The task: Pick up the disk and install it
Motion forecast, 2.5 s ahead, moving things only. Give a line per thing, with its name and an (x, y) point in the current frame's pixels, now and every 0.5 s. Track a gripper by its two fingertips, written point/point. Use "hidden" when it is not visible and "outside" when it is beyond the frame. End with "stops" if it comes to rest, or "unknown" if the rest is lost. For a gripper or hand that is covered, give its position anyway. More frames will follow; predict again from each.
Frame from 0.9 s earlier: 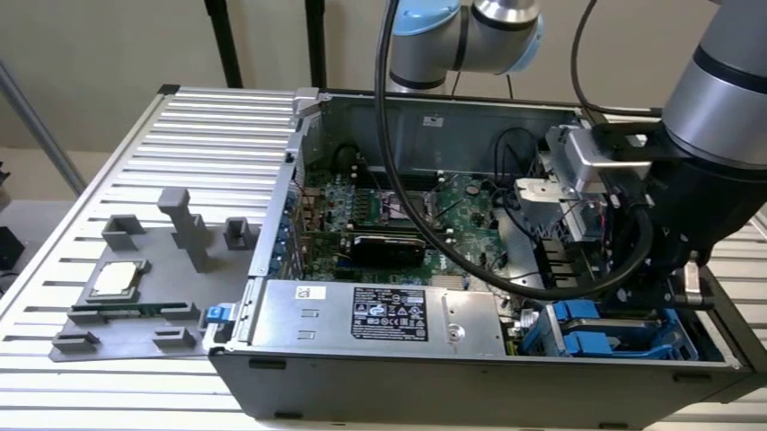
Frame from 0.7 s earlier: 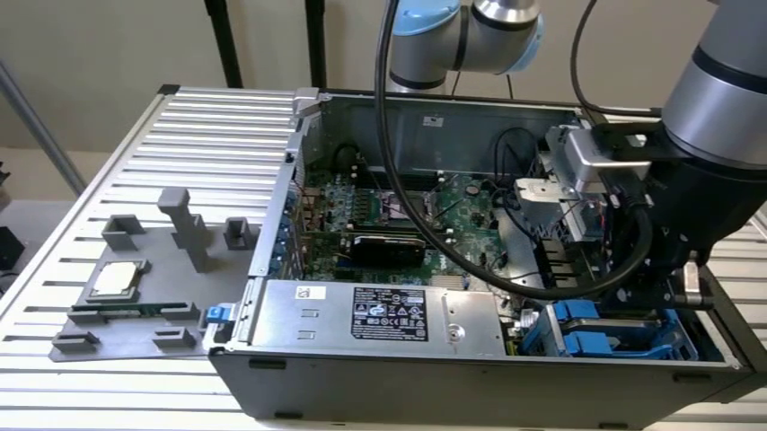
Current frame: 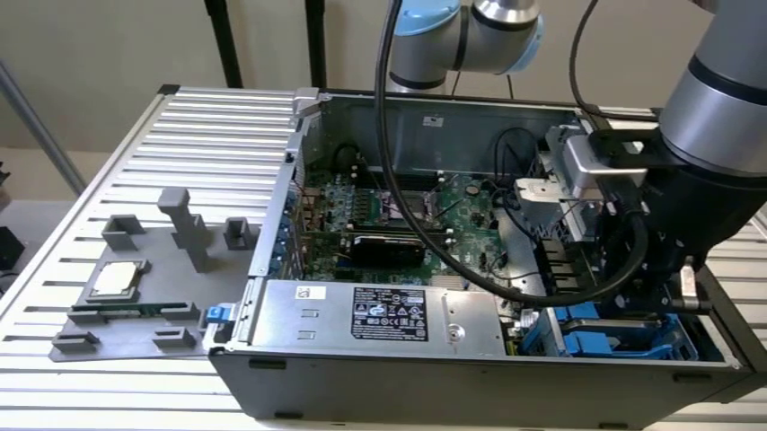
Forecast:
gripper: (608, 260)/(639, 328) (608, 255)/(641, 331) (607, 254)/(640, 329) (604, 253)/(637, 328) (599, 251)/(632, 327) (595, 250)/(627, 326)

